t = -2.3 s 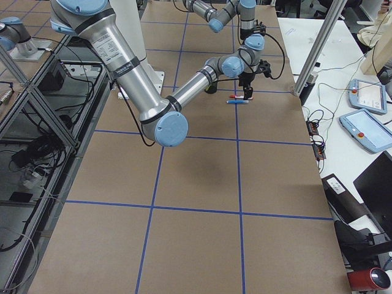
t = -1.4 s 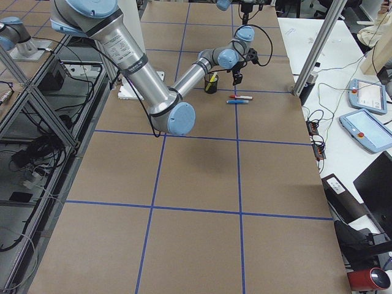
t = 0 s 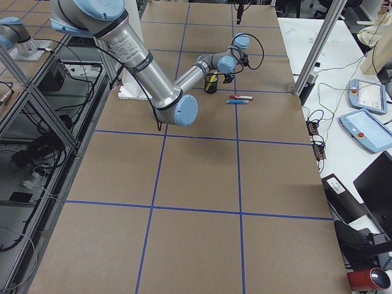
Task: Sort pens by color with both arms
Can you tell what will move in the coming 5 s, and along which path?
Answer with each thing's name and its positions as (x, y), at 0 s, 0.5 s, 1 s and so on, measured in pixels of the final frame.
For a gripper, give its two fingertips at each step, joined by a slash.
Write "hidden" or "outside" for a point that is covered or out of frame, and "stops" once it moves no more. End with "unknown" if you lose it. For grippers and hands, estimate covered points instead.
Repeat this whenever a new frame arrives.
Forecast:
robot's right gripper: (216, 75)/(221, 86) (214, 76)/(219, 86) (214, 76)/(218, 84) (215, 76)/(218, 82) (216, 76)/(217, 81) (215, 77)/(217, 82) (215, 78)/(217, 82) (215, 78)/(217, 81) (215, 78)/(216, 80) (214, 77)/(215, 79) (214, 72)/(215, 74)

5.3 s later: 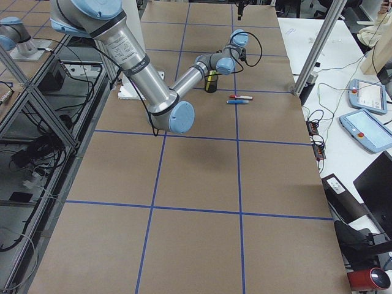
green highlighter pen: hidden hidden hidden hidden (245, 75) (247, 79) (249, 84) (249, 87) (246, 88) (243, 91) (242, 92)
robot's left gripper: (240, 17)/(239, 21) (240, 17)/(239, 21) (239, 16)/(237, 20) (234, 13)/(232, 17) (232, 9)/(230, 13) (232, 7)/(229, 10) (231, 6)/(228, 10) (231, 6)/(228, 9) (231, 6)/(228, 10) (232, 6)/(229, 9) (236, 4)/(235, 7)
robot's right gripper: (216, 68)/(217, 71) (222, 66)/(223, 69) (233, 62)/(234, 65) (244, 65)/(244, 68) (243, 69)/(243, 71) (246, 70)/(246, 73) (249, 78)/(248, 80) (249, 80)/(249, 82) (249, 78)/(248, 83) (248, 78)/(247, 87) (247, 86)/(248, 98)

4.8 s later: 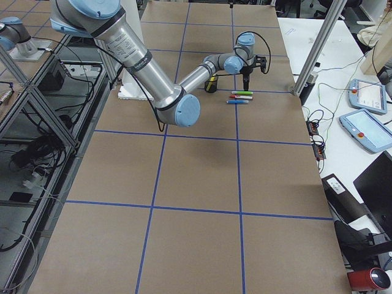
robot's left gripper: (234, 4)/(232, 8) (236, 6)/(237, 8) (230, 16)/(237, 18) (226, 26)/(234, 29) (223, 33)/(232, 38) (227, 43)/(236, 50) (221, 54)/(230, 61) (220, 62)/(229, 69) (218, 64)/(226, 72) (214, 67)/(222, 75) (211, 68)/(218, 75)
robot's right gripper: (246, 82)/(246, 93) (251, 92)/(252, 105) (257, 105)/(259, 119) (258, 110)/(260, 125) (258, 112)/(260, 127) (258, 113)/(260, 128) stops

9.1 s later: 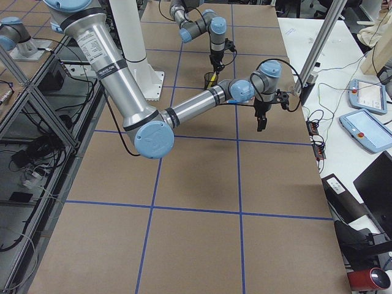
yellow highlighter pen: (211, 81) (211, 80) (210, 80) (210, 80) (220, 74) (231, 68) (241, 64) (252, 66) (255, 68) (254, 70) (252, 73)
robot's left gripper: (215, 72)/(217, 74) (215, 72)/(217, 74) (215, 72)/(216, 74) (213, 69)/(215, 70) (219, 59)/(220, 60) (232, 50)/(233, 51) (246, 55)/(247, 56) (255, 56)/(256, 57) (260, 60)/(262, 60) (255, 65)/(257, 65) (251, 65)/(253, 65)

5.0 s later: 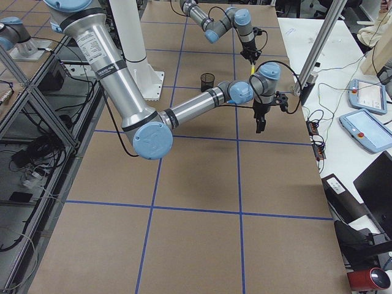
yellow highlighter pen: (252, 73) (252, 75) (252, 77) (251, 79) (249, 82) stops
robot's left gripper: (251, 65)/(253, 66) (249, 68)/(252, 68) (251, 68)/(253, 68) (250, 70)/(252, 71) (249, 71)/(252, 72) (248, 70)/(252, 71) (237, 56)/(245, 60) (233, 33)/(236, 39) (235, 16)/(235, 22) outside/(231, 4) outside
robot's right gripper: (255, 119)/(258, 133) (255, 119)/(257, 133) (254, 120)/(257, 134) (254, 120)/(257, 134) (254, 120)/(257, 134) (254, 120)/(257, 134) (255, 120)/(257, 134) (254, 120)/(256, 134) (256, 123)/(259, 138) (259, 143)/(263, 160) (256, 157)/(259, 177)

